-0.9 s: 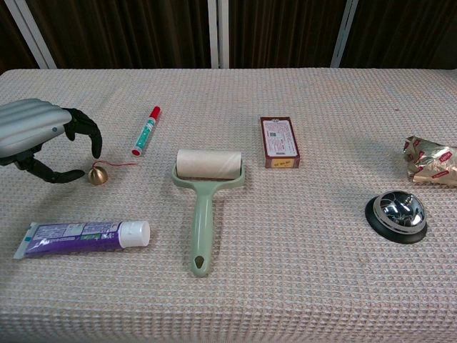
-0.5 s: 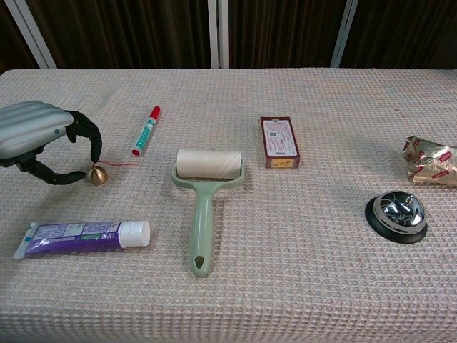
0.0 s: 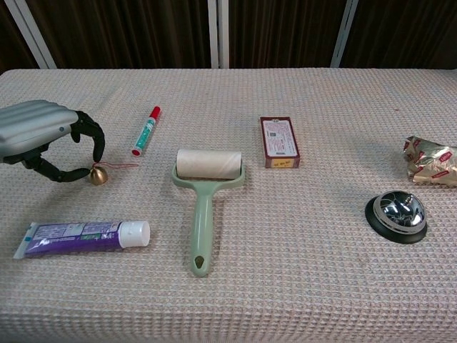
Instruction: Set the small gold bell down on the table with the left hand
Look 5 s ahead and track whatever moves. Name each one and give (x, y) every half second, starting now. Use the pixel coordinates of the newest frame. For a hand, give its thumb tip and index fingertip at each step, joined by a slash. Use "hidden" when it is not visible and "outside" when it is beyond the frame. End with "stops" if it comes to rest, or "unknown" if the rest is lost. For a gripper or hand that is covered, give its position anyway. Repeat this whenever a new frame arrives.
small gold bell with red string: (98, 175) (98, 175) (98, 176) (98, 175) (97, 170) (95, 149) (88, 113) (83, 146) (83, 163) (82, 169) (82, 170)
left hand: (89, 171)/(96, 161) (91, 168)/(96, 162) (93, 170)/(96, 165) (93, 170)/(96, 166) (93, 165)/(93, 161) (91, 144)/(91, 140) (81, 107)/(80, 103) (77, 139)/(77, 135) (78, 157)/(79, 153) (77, 166)/(76, 159) (39, 152)/(65, 95)

